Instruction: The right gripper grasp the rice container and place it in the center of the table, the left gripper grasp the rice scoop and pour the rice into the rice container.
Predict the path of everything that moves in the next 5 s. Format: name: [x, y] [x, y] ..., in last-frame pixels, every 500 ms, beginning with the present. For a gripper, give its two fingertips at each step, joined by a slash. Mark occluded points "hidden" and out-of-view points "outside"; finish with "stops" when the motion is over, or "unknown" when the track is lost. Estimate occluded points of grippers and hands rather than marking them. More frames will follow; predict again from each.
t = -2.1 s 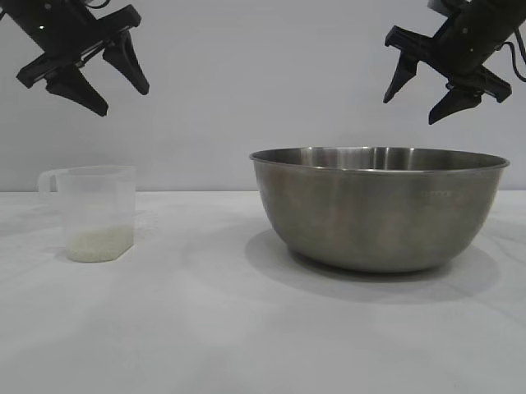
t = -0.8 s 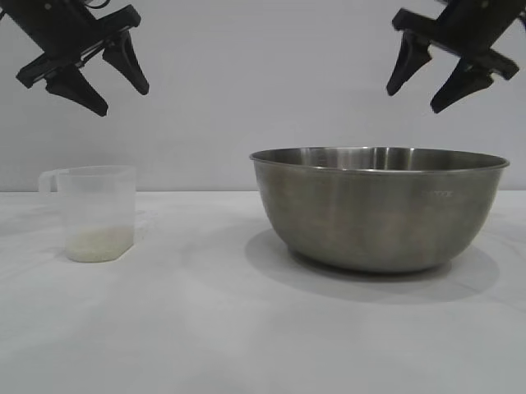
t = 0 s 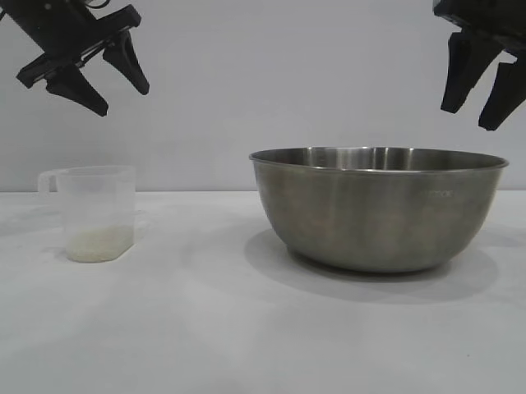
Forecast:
stainless steel bowl: [379, 208] [379, 208] [379, 208] [375, 208] [351, 204] [303, 209] [284, 218] stops
right gripper: [449, 111]/[487, 129] [444, 146]/[483, 160] [442, 178]/[491, 184] [456, 184]/[468, 184] [438, 182]/[448, 183] [394, 185]/[404, 186] [367, 187]/[394, 190] [349, 184]/[411, 195] [364, 173]/[419, 187] [388, 133]/[439, 148] [457, 79]/[511, 89]

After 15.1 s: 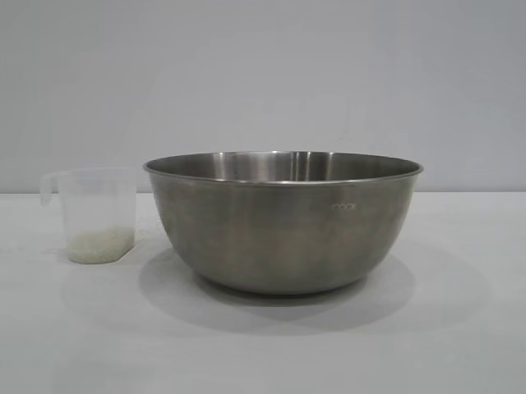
left gripper: outside outside outside outside outside outside [20, 230]/[12, 204] [35, 206]/[16, 178] [53, 180]/[28, 157] [57, 178]/[35, 159] [59, 180]/[42, 164]

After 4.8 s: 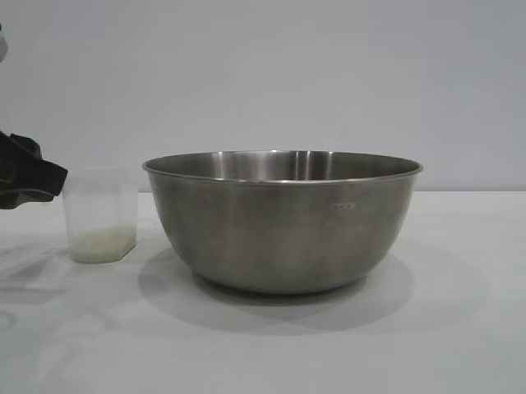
clear plastic rice scoop: [97, 213] [102, 213] [107, 212] [121, 176] [138, 129] [168, 96] [199, 83] [221, 76] [238, 74] [244, 77] [243, 78]
left gripper: [58, 181]/[39, 163] [63, 178]/[50, 166] [69, 176]/[61, 169] [87, 139]/[81, 133] [109, 92]/[102, 85] [146, 59]/[138, 49] [190, 39]/[180, 35] [230, 21]/[217, 28] [260, 13]/[252, 27] [275, 15]/[272, 30] [283, 19]/[278, 34]

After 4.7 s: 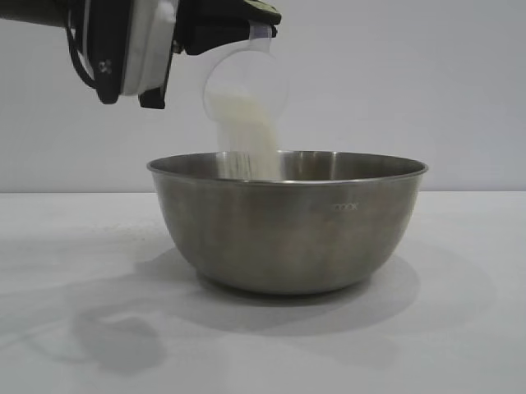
clear plastic rice scoop: [244, 78] [242, 77] [242, 77] [236, 74] [216, 58] [174, 46] [115, 72] [95, 131] [91, 188] [93, 208] [96, 212]
left gripper: [279, 16]/[275, 32] [285, 20]/[280, 35] [288, 22]/[282, 37] [276, 17]/[271, 32] [231, 6]/[223, 15] [159, 7]/[149, 6] [91, 35]/[84, 29] [70, 92]/[63, 85] [65, 148]/[58, 141] [66, 171]/[54, 160] [70, 178]/[51, 161]

